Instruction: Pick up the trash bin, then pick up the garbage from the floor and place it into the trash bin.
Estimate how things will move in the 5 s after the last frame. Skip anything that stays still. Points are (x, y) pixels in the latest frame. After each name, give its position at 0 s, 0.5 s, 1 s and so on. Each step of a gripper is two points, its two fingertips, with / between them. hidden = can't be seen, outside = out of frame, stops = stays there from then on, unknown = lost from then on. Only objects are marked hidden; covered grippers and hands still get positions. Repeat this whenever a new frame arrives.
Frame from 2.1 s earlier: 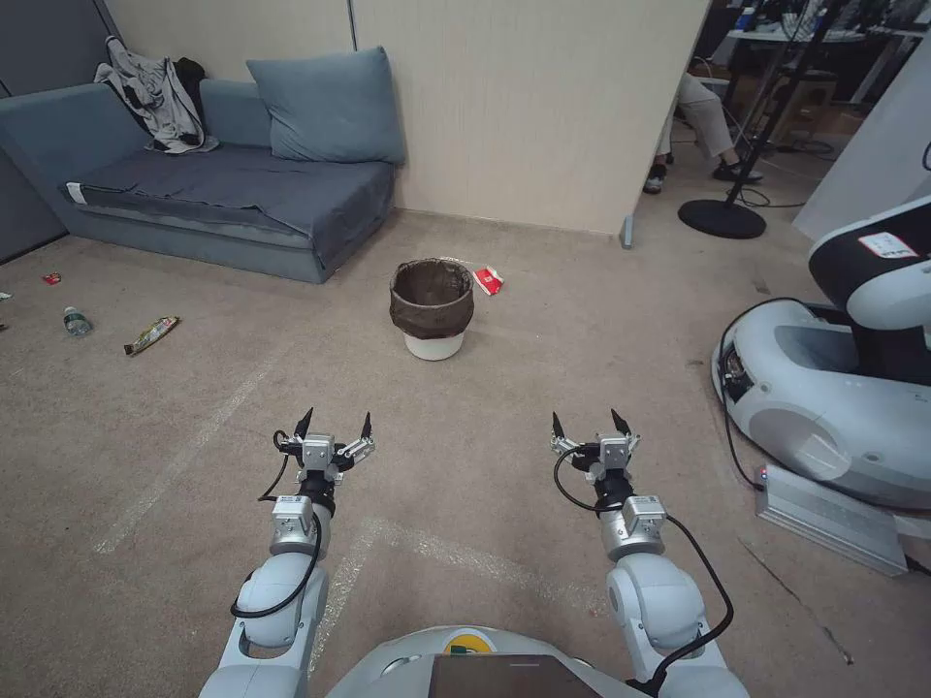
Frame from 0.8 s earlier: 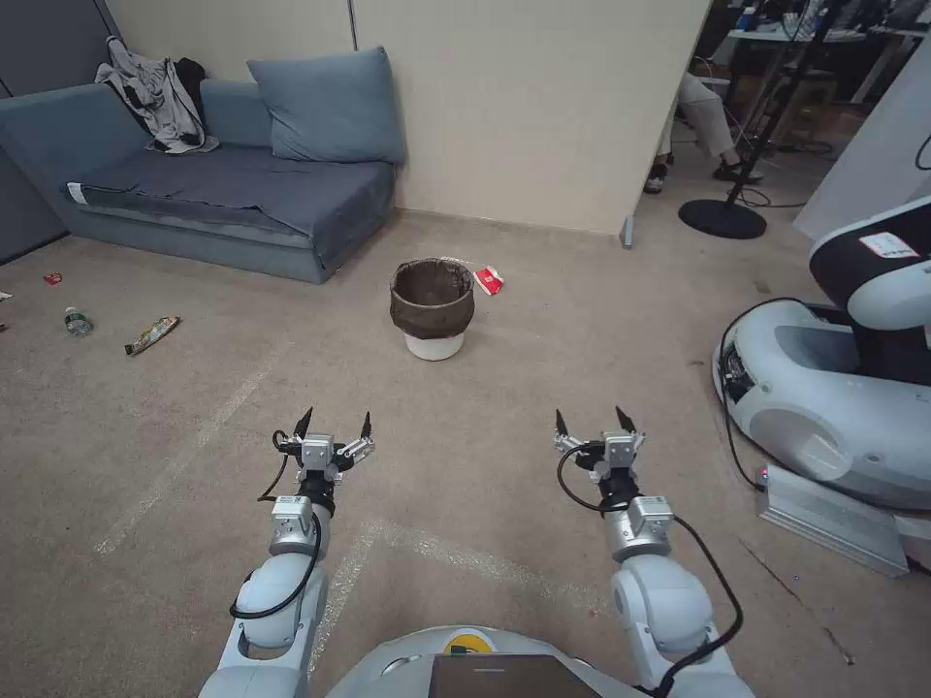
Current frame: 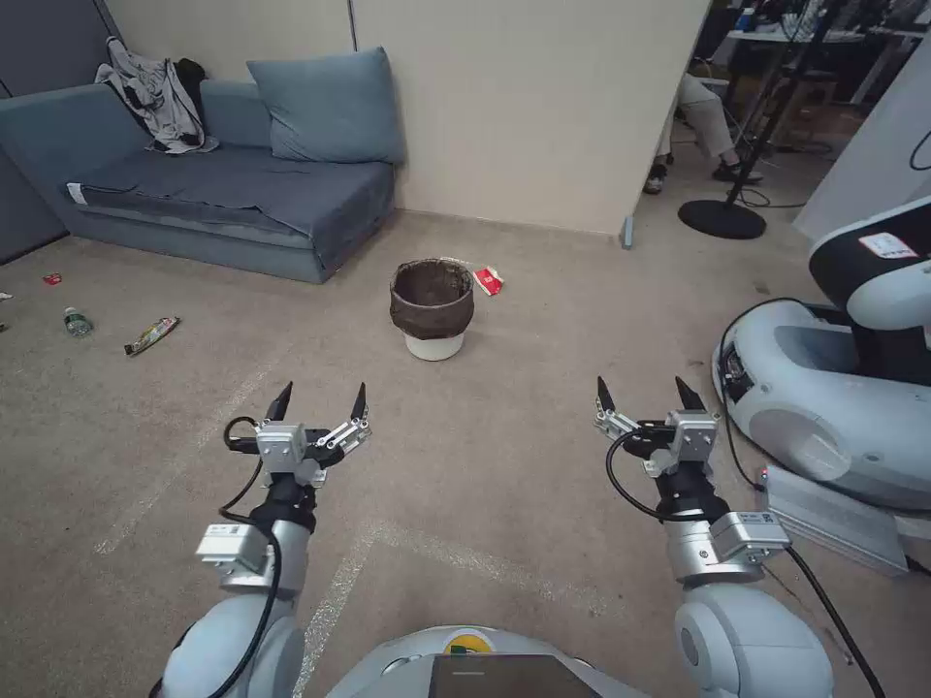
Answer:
white trash bin with dark liner: (432, 308) (432, 308) (431, 311) (431, 314) (430, 333) (429, 363) (428, 394) (428, 429) (428, 449) stops
crushed red paper bowl: (489, 281) (489, 281) (489, 283) (489, 285) (491, 298) (494, 318) (497, 339) (502, 361) (505, 374) stops
robot's left gripper: (292, 384)/(363, 382) (294, 390)/(365, 388) (291, 390)/(362, 388) (289, 389)/(361, 387) (289, 388)/(361, 386) (290, 388)/(361, 386) (289, 388)/(361, 385) (287, 389)/(359, 386) (292, 388)/(362, 387) (331, 395)/(389, 398) (354, 405)/(405, 409)
robot's right gripper: (675, 382)/(601, 381) (670, 387)/(598, 386) (669, 388)/(597, 387) (670, 389)/(599, 387) (670, 388)/(599, 387) (669, 388)/(598, 387) (667, 389)/(596, 388) (663, 390)/(593, 389) (659, 389)/(590, 390) (655, 398)/(589, 400) (659, 400)/(593, 403)

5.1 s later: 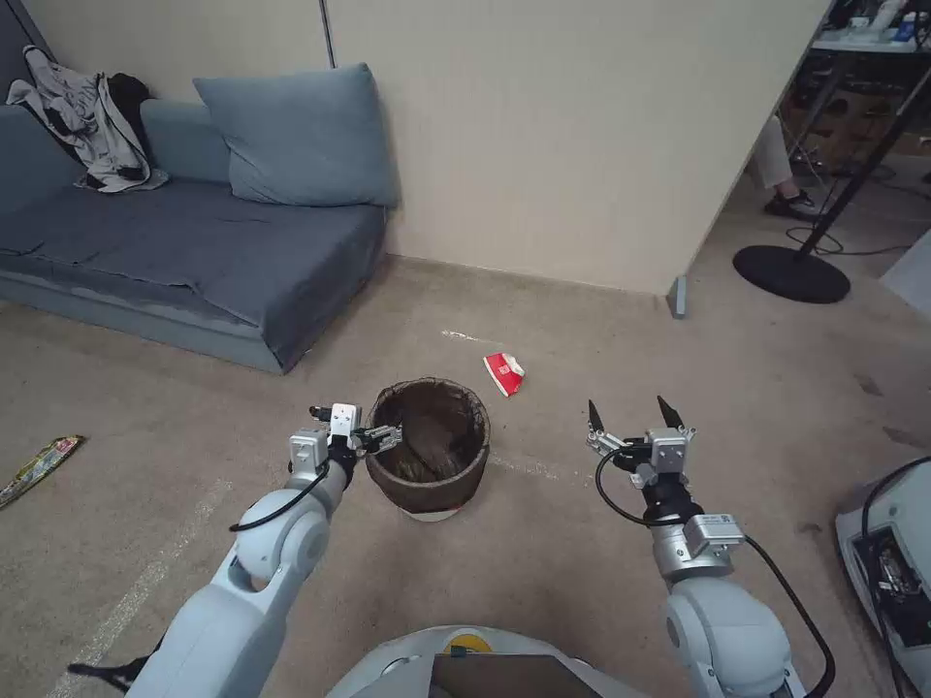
white trash bin with dark liner: (428, 449) (428, 449) (428, 449) (428, 449) (428, 449) (426, 449) (418, 432) (407, 405) (398, 403) (389, 401) (387, 402)
robot's left gripper: (355, 408)/(405, 411) (361, 410)/(409, 413) (357, 414)/(405, 415) (356, 424)/(400, 423) (369, 425)/(388, 425) (379, 424)/(383, 424) (368, 403)/(371, 402) (351, 372)/(355, 372) (341, 369)/(345, 369) (323, 372)/(328, 372) (328, 376)/(333, 376)
robot's right gripper: (657, 401)/(591, 404) (655, 400)/(590, 404) (656, 400)/(591, 403) (655, 402)/(590, 405) (651, 401)/(587, 405) (649, 400)/(585, 404) (656, 395)/(590, 399) (664, 396)/(597, 398) (679, 394)/(609, 394) stops

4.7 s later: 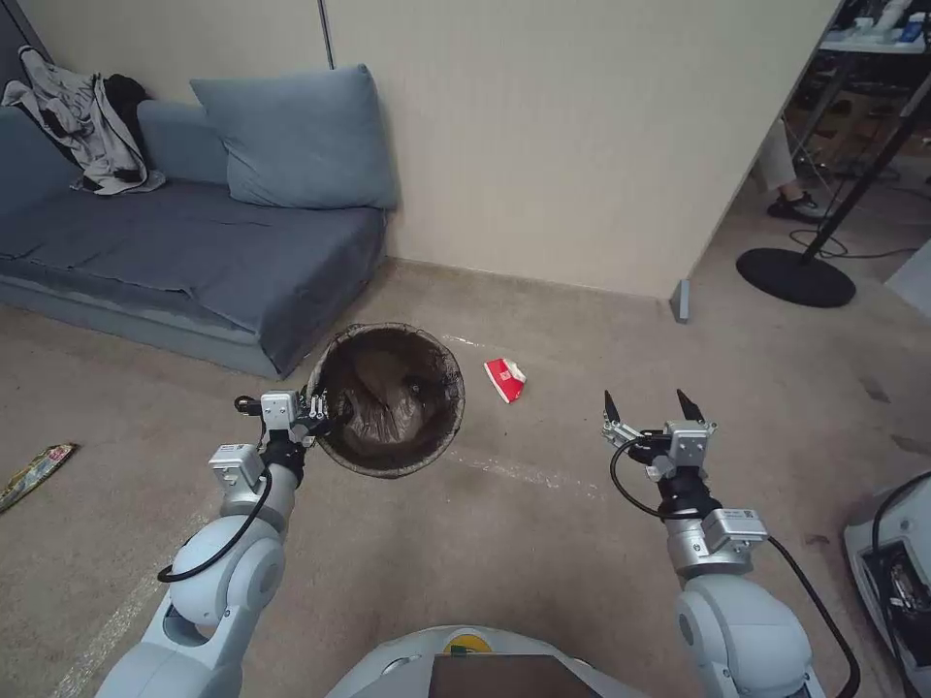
white trash bin with dark liner: (386, 400) (388, 404) (390, 408) (392, 409) (392, 408) (393, 410) (386, 417) stops
crushed red paper bowl: (505, 380) (508, 399) (510, 418) (513, 437) (516, 457) (518, 470) stops
robot's left gripper: (323, 373)/(327, 373) (330, 376)/(334, 376) (332, 379)/(336, 379) (328, 382)/(333, 382) (329, 381)/(333, 381) (329, 381)/(334, 380) (321, 389)/(325, 389) (309, 394)/(314, 394) stops
robot's right gripper: (677, 394)/(608, 394) (676, 395)/(608, 395) (675, 395)/(607, 395) (675, 395)/(606, 395) (677, 395)/(607, 395) (672, 398)/(604, 400) (644, 399)/(587, 407) (606, 410)/(559, 422) (556, 440)/(516, 453) (548, 445)/(511, 458) (545, 450)/(509, 461)

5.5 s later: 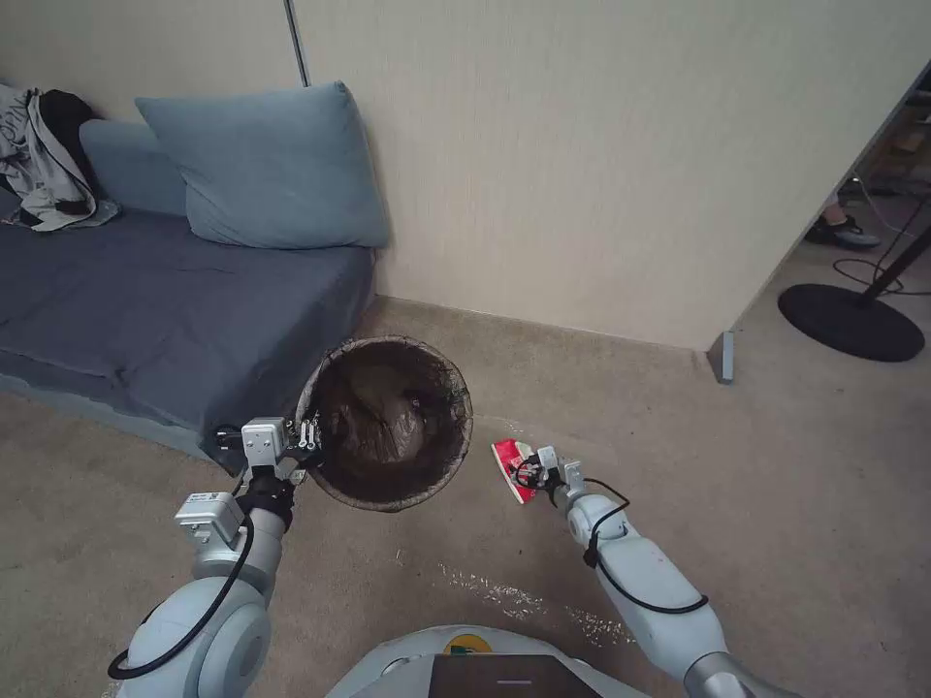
white trash bin with dark liner: (384, 423) (385, 423) (386, 423) (389, 424) (395, 427) (403, 431) (408, 435) stops
crushed red paper bowl: (518, 470) (517, 470) (518, 468) (523, 450) (540, 436) (549, 400) (512, 393) (448, 409) (406, 426) (411, 441) (414, 449)
robot's left gripper: (315, 394)/(320, 394) (315, 394)/(320, 393) (317, 394)/(321, 394) (318, 395)/(323, 394) (327, 397)/(332, 396) (336, 400)/(341, 400) (343, 404)/(348, 404) stops
robot's right gripper: (543, 456)/(507, 466) (533, 457)/(509, 464) (525, 460)/(520, 461) (526, 453)/(526, 453) (547, 422)/(547, 422) (569, 384)/(568, 385) (530, 356)/(529, 356) (449, 387)/(449, 387) (413, 406)/(413, 406) (425, 393)/(405, 413) (450, 361)/(406, 406)

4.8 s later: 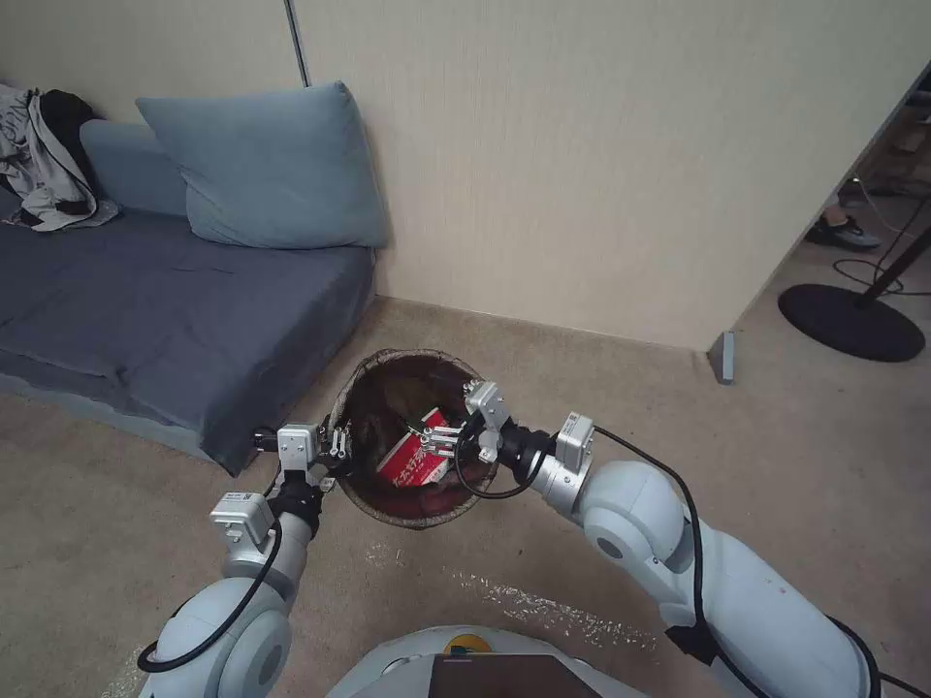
robot's right gripper: (434, 381)/(401, 416) (479, 354)/(431, 401) (579, 340)/(521, 364) (631, 377)/(567, 387) (648, 378)/(582, 384) (654, 372)/(588, 377) (651, 370)/(586, 375) (647, 366)/(582, 371) (649, 368)/(585, 372) (655, 367)/(590, 370) (663, 365)/(597, 367)

